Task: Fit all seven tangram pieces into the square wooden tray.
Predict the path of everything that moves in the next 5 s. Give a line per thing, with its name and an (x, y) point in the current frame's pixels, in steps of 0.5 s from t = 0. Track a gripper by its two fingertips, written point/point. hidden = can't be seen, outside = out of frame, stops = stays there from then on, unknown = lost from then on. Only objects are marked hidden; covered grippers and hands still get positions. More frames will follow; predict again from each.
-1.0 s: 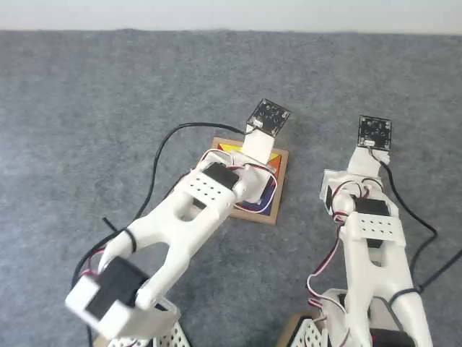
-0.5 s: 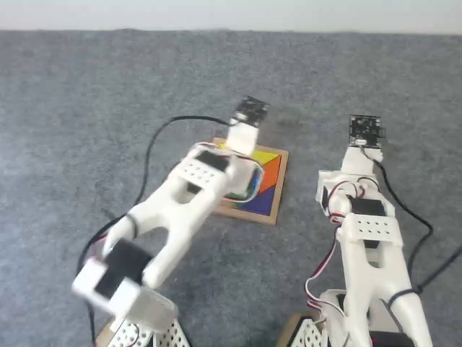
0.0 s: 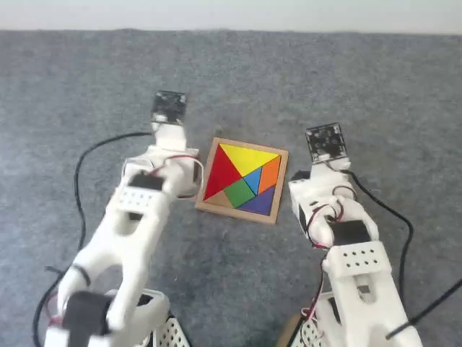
left gripper: (165, 176)/(178, 178) (163, 188)/(176, 190) (161, 200)/(173, 202) (160, 213)/(170, 215) stops
right gripper: (303, 176)/(315, 174) (305, 197)/(316, 194) (306, 218)/(317, 215) (308, 239)/(318, 235) stops

